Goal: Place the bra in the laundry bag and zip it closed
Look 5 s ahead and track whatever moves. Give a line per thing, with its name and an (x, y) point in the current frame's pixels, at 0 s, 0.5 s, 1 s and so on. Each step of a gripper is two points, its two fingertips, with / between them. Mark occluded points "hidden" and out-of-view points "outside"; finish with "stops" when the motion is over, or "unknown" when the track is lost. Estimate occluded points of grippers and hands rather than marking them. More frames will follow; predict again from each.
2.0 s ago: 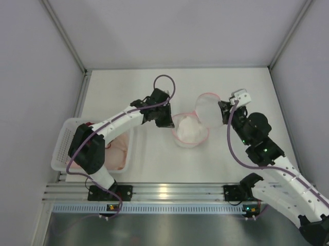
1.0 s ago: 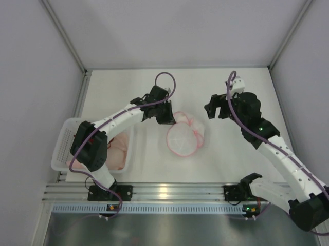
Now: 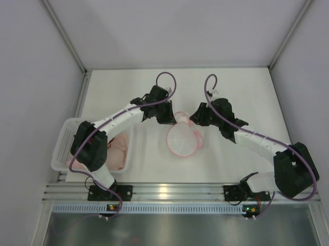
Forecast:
white mesh laundry bag with pink zipper: (186, 135) (188, 131) (189, 128) (192, 126) (191, 125) (193, 124) (197, 122) (201, 121) (202, 119) (199, 122) (198, 123)
white bra: (186, 132) (188, 131) (189, 129) (192, 127) (191, 126) (193, 125) (197, 124) (201, 122) (202, 120) (199, 123) (198, 124)
robot's left gripper: (176, 123)/(176, 123) (174, 126)/(174, 126) (171, 129)/(171, 129) (173, 133)/(174, 133) (159, 120)/(173, 126) (176, 100)/(189, 110) (188, 92)/(200, 102) (195, 94)/(200, 97) (199, 97)/(199, 97) (196, 102)/(196, 102) (196, 101)/(196, 101)
robot's right gripper: (190, 118)/(192, 118) (194, 108)/(194, 108) (200, 103)/(200, 103) (200, 99)/(200, 99) (197, 98)/(197, 98) (197, 96)/(197, 96) (196, 95)/(196, 95) (197, 92)/(197, 92) (195, 90)/(202, 92) (204, 100)/(213, 105) (204, 103)/(211, 107)

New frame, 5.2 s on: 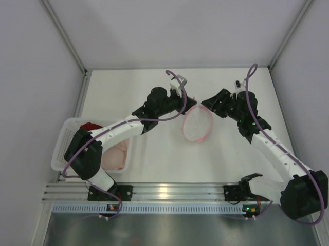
white mesh laundry bag with pink zipper: (198, 123) (197, 123) (195, 124) (193, 124) (193, 124) (196, 123) (196, 123) (191, 126) (179, 128) (177, 129) (176, 130)
white bra: (198, 124) (197, 124) (195, 125) (193, 125) (193, 125) (196, 124) (196, 124) (191, 126) (179, 129) (177, 130) (176, 131)
robot's left gripper: (196, 102)/(196, 102) (196, 102)/(196, 102) (196, 102)/(196, 102) (196, 102)/(196, 102) (196, 102)/(196, 102) (196, 101)/(196, 101) (187, 100)/(187, 100) (173, 105)/(173, 105) (173, 107)/(173, 107) stops
robot's right gripper: (203, 102)/(208, 106) (203, 105)/(207, 107) (204, 108)/(207, 110) (204, 110)/(206, 111) (204, 112)/(204, 112) (211, 111)/(211, 111) (215, 117)/(215, 117) (216, 123)/(216, 123) (210, 125)/(210, 125) (197, 123)/(203, 131) (190, 122)/(192, 134)

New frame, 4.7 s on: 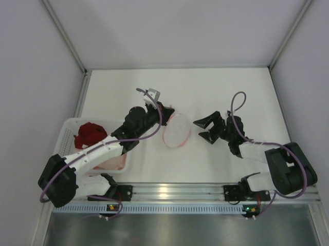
robot's right gripper: (194, 122)/(199, 133) (188, 123)/(189, 136) (188, 123)/(188, 137) (188, 122)/(187, 132) (187, 125)/(187, 129) (186, 125)/(186, 132) (185, 125)/(185, 132) (185, 126)/(185, 134) (187, 124)/(187, 136) (187, 126)/(187, 131) (187, 128)/(187, 128)

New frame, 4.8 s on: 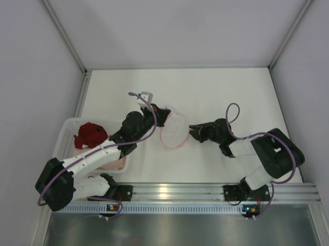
white mesh laundry bag with pink zipper: (175, 130) (175, 130) (183, 130) (191, 131) (196, 128) (193, 122) (195, 127) (200, 133) (202, 132) (196, 125) (193, 128)
white bra: (175, 131) (175, 131) (181, 133) (187, 134) (195, 130) (193, 124) (194, 129) (198, 135) (200, 134) (195, 127) (193, 129)
robot's left gripper: (170, 110)/(170, 110) (169, 111)/(169, 111) (157, 108)/(172, 116) (175, 109)/(187, 116) (187, 111)/(199, 120) (193, 112)/(199, 116) (191, 112)/(193, 113) (189, 111)/(195, 116) (196, 115)/(200, 121) (198, 116)/(198, 116) (190, 118)/(190, 118)
robot's right gripper: (187, 126)/(187, 129) (188, 127)/(188, 127) (194, 109)/(194, 109) (202, 110)/(202, 110) (201, 101)/(201, 101) (201, 103)/(201, 103) (202, 104)/(202, 104) (204, 107)/(204, 107) stops

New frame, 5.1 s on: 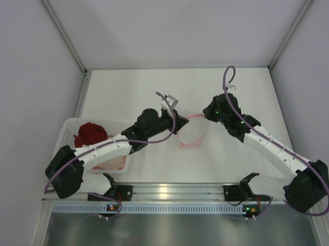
white mesh laundry bag with pink zipper: (193, 130) (195, 127) (205, 131) (204, 132) (210, 133) (201, 131) (188, 132) (190, 132) (197, 123) (197, 121) (198, 120)
white bra: (193, 131) (195, 129) (205, 132) (203, 134) (209, 134) (201, 133) (188, 134) (190, 134) (196, 126) stops
robot's left gripper: (188, 120)/(188, 120) (185, 119)/(186, 120) (184, 105)/(196, 116) (197, 114)/(203, 125) (203, 118)/(204, 119) (194, 118)/(194, 118) (176, 122)/(176, 122) (169, 112)/(182, 120) (178, 109)/(190, 118) (184, 112)/(195, 119) (186, 109)/(198, 115)
robot's right gripper: (205, 110)/(205, 110) (212, 110)/(212, 110) (209, 108)/(209, 108) (208, 109)/(208, 109) (207, 110)/(207, 110) (207, 110)/(207, 110) (203, 116)/(203, 116) (194, 109)/(194, 109) (190, 104)/(190, 104) (192, 103)/(192, 103) (195, 102)/(195, 102)

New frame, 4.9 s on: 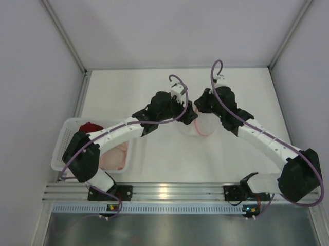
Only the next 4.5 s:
white mesh laundry bag with pink zipper: (198, 120) (200, 120) (196, 120) (190, 123) (188, 121) (185, 109) (181, 98) (183, 96) (185, 96) (194, 99)
white bra: (196, 124) (198, 123) (196, 123) (190, 125) (188, 123) (184, 114) (179, 104) (181, 103) (183, 103) (193, 105)
robot's left gripper: (186, 109)/(198, 116) (193, 110)/(198, 112) (194, 115)/(194, 115) (183, 119)/(183, 119) (180, 115)/(180, 115) (183, 98)/(183, 98) (177, 86)/(177, 86) (178, 85)/(178, 85) (181, 84)/(181, 84) (181, 89)/(181, 89)
robot's right gripper: (195, 102)/(195, 102) (196, 101)/(196, 101) (199, 102)/(199, 102) (202, 102)/(202, 102) (202, 103)/(204, 103) (207, 96)/(220, 100) (203, 104)/(213, 112) (204, 97)/(207, 108) (201, 92)/(202, 100) (208, 94)/(208, 94)

